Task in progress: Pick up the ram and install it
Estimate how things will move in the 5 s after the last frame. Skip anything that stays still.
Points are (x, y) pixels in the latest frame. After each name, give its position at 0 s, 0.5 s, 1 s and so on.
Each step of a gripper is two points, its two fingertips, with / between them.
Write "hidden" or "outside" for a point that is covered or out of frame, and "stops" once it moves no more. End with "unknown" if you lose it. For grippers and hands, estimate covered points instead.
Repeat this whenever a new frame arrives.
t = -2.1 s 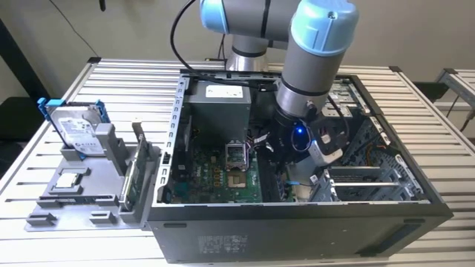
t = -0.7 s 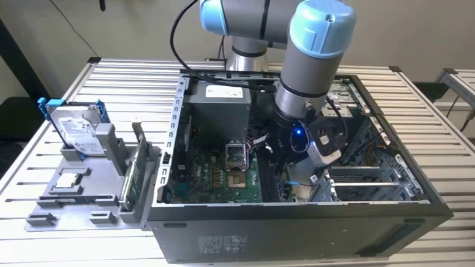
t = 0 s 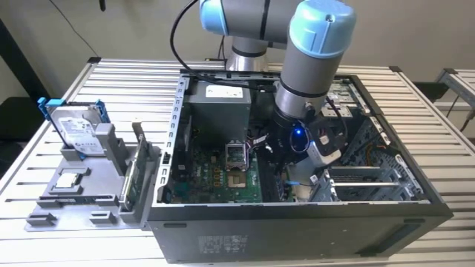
gripper: (278, 172)/(276, 172) (278, 172)/(276, 172) (278, 172)/(276, 172) (277, 172)/(276, 172) (277, 172)/(275, 172) (276, 173)/(275, 173) (276, 173)/(275, 173) (279, 173)/(272, 173) (281, 167)/(273, 167) (283, 162)/(274, 162) (281, 162)/(277, 162)

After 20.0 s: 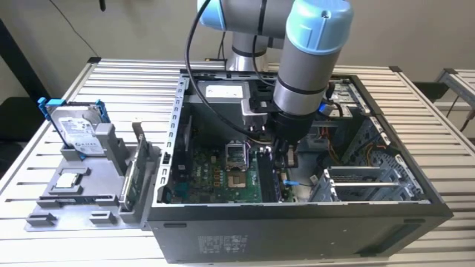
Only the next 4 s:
gripper: (276, 168)/(276, 168) (277, 166)/(277, 166) (277, 165)/(277, 165) (277, 165)/(277, 165) (277, 165)/(277, 165) (278, 164)/(278, 164) (278, 161)/(278, 162) (279, 158)/(279, 158) (280, 154)/(281, 154)

